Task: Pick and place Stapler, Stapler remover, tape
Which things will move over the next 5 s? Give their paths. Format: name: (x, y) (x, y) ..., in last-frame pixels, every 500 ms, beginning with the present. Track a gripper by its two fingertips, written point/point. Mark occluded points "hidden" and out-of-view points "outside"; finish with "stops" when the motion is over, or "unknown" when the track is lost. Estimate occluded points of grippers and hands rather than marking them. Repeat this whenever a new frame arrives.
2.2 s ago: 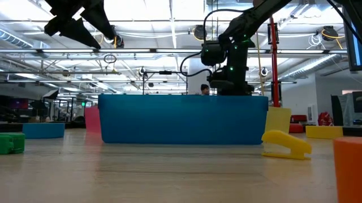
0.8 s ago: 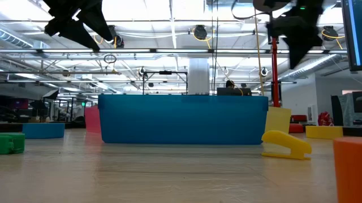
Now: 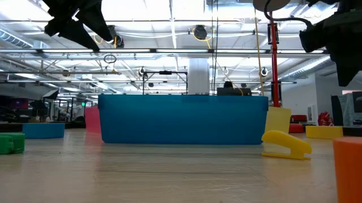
robot's left gripper: (101, 50)/(113, 41) (102, 50)/(114, 40) (105, 48)/(116, 38) (105, 48)/(116, 38) (104, 49)/(115, 37) (103, 42)/(113, 31) (99, 44)/(107, 35) (97, 46)/(104, 38) stops
robot's right gripper: (344, 85)/(344, 85) (316, 78)/(316, 78) outside outside outside outside outside outside outside outside outside

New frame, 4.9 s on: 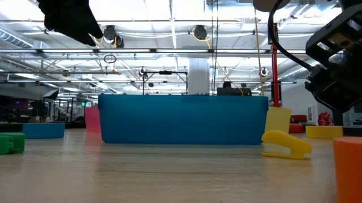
small yellow stapler: hidden hidden hidden (328, 115) (260, 74) (255, 91) hidden hidden hidden hidden hidden
robot's left gripper: (97, 46)/(104, 38) (97, 46)/(104, 38) (97, 46)/(104, 38) (97, 46)/(104, 38) (98, 45)/(106, 37) (98, 46)/(107, 36) (99, 45)/(110, 33) (102, 42)/(113, 29) (102, 42)/(112, 29) (102, 42)/(112, 28) (103, 35)/(111, 23)
robot's right gripper: outside outside outside (318, 103)/(325, 109) (254, 68)/(257, 72) (250, 94)/(253, 96) (246, 114)/(248, 116) (244, 113)/(248, 117) (234, 92)/(237, 98) (251, 17)/(248, 31) outside

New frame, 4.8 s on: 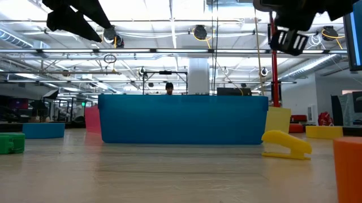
small yellow stapler: (287, 145) (287, 145) (287, 145) (287, 145) (287, 145) (287, 145) (287, 145) (287, 145) (287, 145) (292, 144) (321, 142)
robot's left gripper: (103, 41)/(112, 28) (91, 24)/(98, 9) (86, 31)/(89, 18) (76, 52)/(70, 37) (78, 58)/(69, 41) (76, 70)/(66, 54) (75, 73)/(66, 56) stops
robot's right gripper: outside/(277, 4) outside outside outside outside outside outside (301, 19)/(300, 29) (288, 82)/(289, 88) (288, 116)/(288, 119) (286, 143)/(286, 145)

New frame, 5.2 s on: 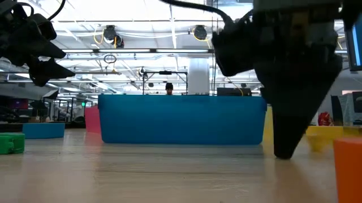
small yellow stapler: (333, 141) (343, 142) (354, 143) (359, 143) (359, 143) (359, 143) (359, 143) (358, 144) (334, 124) (295, 91) (271, 71)
robot's right gripper: (289, 150)/(289, 152) (304, 147)/(303, 150) (328, 63)/(326, 70) outside/(360, 65) outside outside outside (360, 148)/outside (359, 152)/outside (330, 125)/(333, 127) (241, 58)/(243, 60)

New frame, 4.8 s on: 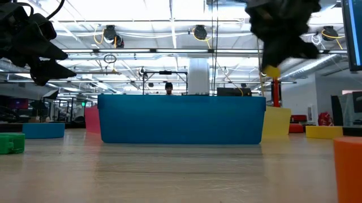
robot's left gripper: (77, 74)/(69, 58) (78, 74)/(72, 57) (79, 74)/(74, 58) (79, 74)/(74, 58) (79, 74)/(74, 58) (80, 69)/(76, 51) (78, 16)/outside (71, 41)/(71, 9) (46, 53)/(52, 18) (44, 71)/(52, 40) outside
robot's right gripper: (264, 70)/(267, 72) (233, 82)/(236, 84) (238, 109)/(240, 110) (247, 121)/(251, 122) (239, 107)/(247, 111) (238, 41)/(241, 51) (261, 24)/(258, 37) (273, 42)/(270, 54) (271, 68)/(268, 74) stops

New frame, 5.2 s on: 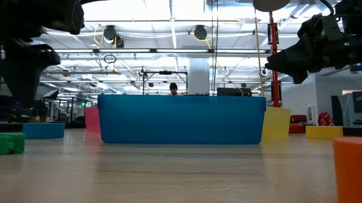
small green stapler: (10, 143) (10, 143) (10, 143) (10, 143) (11, 141) (15, 127) (106, 46) (191, 2) (187, 17) (191, 12) (193, 11)
robot's left gripper: (31, 108)/outside (64, 94)/(31, 81) (36, 144)/outside (15, 151)/outside (9, 152)/outside outside (100, 47)/(99, 40) (188, 9)/(189, 4) (185, 24)/(187, 21) (189, 19)/(191, 16) (190, 18)/(192, 14)
robot's right gripper: (271, 70)/(268, 76) (271, 73)/(269, 78) (271, 73)/(269, 79) (271, 73)/(269, 79) (271, 73)/(269, 79) (270, 66)/(268, 74) (274, 5)/(267, 17) outside/(227, 3) outside/(214, 2) outside/(201, 12) outside/(186, 16)

